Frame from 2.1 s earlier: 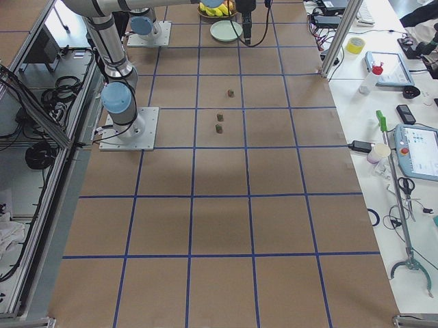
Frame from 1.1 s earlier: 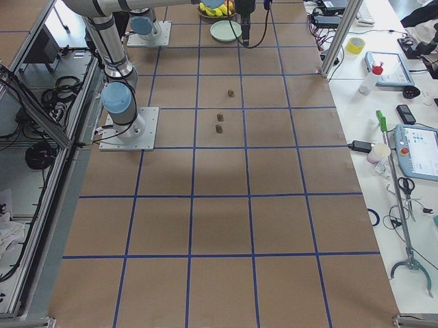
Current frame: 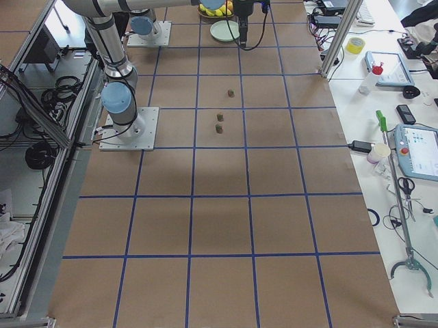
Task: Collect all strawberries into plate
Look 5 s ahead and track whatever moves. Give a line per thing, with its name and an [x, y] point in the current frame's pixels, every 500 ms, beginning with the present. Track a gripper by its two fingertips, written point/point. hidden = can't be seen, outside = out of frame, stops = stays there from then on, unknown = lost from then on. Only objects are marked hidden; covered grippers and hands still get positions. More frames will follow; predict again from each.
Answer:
small dark red strawberry: [231, 93] [231, 93] [231, 93] [231, 93] [231, 93] [231, 93] [231, 93] [231, 93] [231, 93] [230, 81] [229, 69]
robot's right gripper: [243, 34]/[243, 48] [243, 33]/[243, 47] [243, 42]/[243, 55] [244, 60]/[244, 72] [232, 80]/[231, 91] [224, 89]/[224, 100] [229, 90]/[228, 97] [231, 89]/[230, 97] [232, 90]/[232, 95] [233, 90]/[233, 94] [235, 76]/[234, 81]

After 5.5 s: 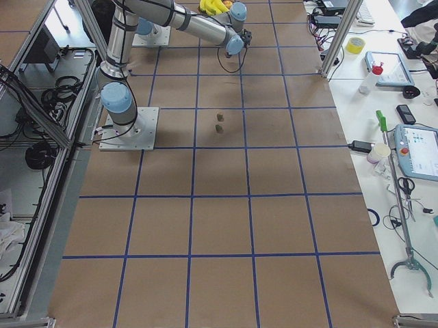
small dark red strawberry: [228, 56] [226, 58] [226, 58] [226, 58] [226, 58] hidden hidden hidden hidden [226, 53] [231, 39]
small dark red strawberry: [220, 117] [220, 117] [220, 117] [220, 117] [220, 117] [220, 117] [220, 117] [220, 117] [220, 117] [220, 117] [223, 104]
robot's left gripper: outside outside outside outside outside [231, 10]/[231, 19] [230, 34]/[228, 42] [227, 48]/[223, 56] [226, 53]/[222, 60] [226, 57]/[225, 60] [234, 49]/[233, 52]
robot's right gripper: [229, 55]/[229, 59] [227, 51]/[226, 58] [231, 50]/[230, 62] [243, 56]/[241, 68] [236, 79]/[232, 89] [227, 103]/[224, 114] [224, 107]/[222, 118] [221, 108]/[220, 119] [221, 110]/[219, 120] stops

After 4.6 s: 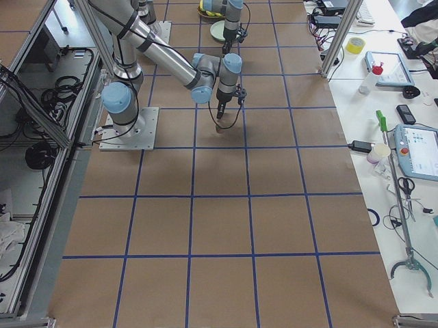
small dark red strawberry: [226, 53] [232, 37] [238, 21] hidden hidden hidden hidden hidden [232, 35] [232, 35] hidden
small dark red strawberry: [220, 117] [223, 102] [227, 87] [226, 66] [225, 55] [223, 59] [221, 57] [219, 55] [217, 53] [217, 53] [222, 47]
small dark red strawberry: [219, 128] [219, 128] [219, 128] [219, 128] [219, 128] [219, 128] [219, 128] [219, 128] [219, 128] [219, 128] [224, 119]
robot's left gripper: [227, 57]/[225, 59] [236, 46]/[234, 49] [240, 23]/[239, 25] [232, 22]/[232, 25] [232, 16]/[231, 22] [236, 0]/[234, 9] outside/[234, 6] [228, 18]/[229, 27] [220, 40]/[223, 48] [219, 47]/[221, 55] [218, 52]/[220, 58]
robot's right gripper: [220, 112]/[219, 120] [222, 112]/[221, 117] [230, 86]/[228, 90] [230, 56]/[228, 60] [225, 53]/[224, 57] [226, 50]/[223, 61] [231, 63]/[229, 75] [231, 92]/[230, 105] [225, 115]/[225, 129] [218, 120]/[217, 132] [217, 126]/[216, 130]

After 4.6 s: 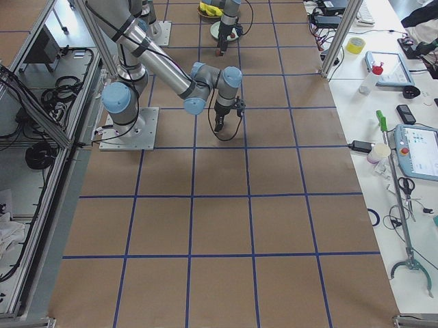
small dark red strawberry: [217, 53] [222, 47] [228, 40] [233, 23] hidden hidden hidden hidden hidden [225, 25] [225, 25]
small dark red strawberry: [219, 128] [225, 117] [231, 105] [232, 84] [233, 75] [235, 67] [236, 60] stops
robot's left gripper: [218, 48]/[221, 56] [218, 53]/[219, 57] [226, 47]/[227, 49] [233, 22]/[233, 26] [228, 22]/[229, 25] [230, 18]/[231, 25] [234, 17]/[234, 25] [236, 27]/[238, 34] [242, 42]/[242, 49] [239, 54]/[237, 62] [238, 58]/[235, 64]
robot's right gripper: [217, 121]/[217, 132] [217, 125]/[217, 130] [230, 106]/[229, 111] [232, 80]/[231, 85] [230, 59]/[229, 64] [227, 53]/[226, 61] [230, 47]/[228, 59] [242, 47]/[239, 59] [241, 36]/[236, 49] [241, 29]/[237, 42] [241, 29]/[237, 41]

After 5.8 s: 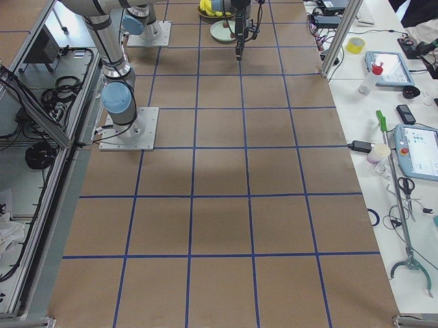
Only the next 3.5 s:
small dark red strawberry: [238, 58] hidden hidden hidden hidden [230, 26] stops
robot's left gripper: [242, 55]/[241, 57] [246, 20]/[246, 23] [235, 15]/[235, 19] [232, 18]/[232, 23] [237, 8]/[237, 17] outside/[245, 3] outside outside

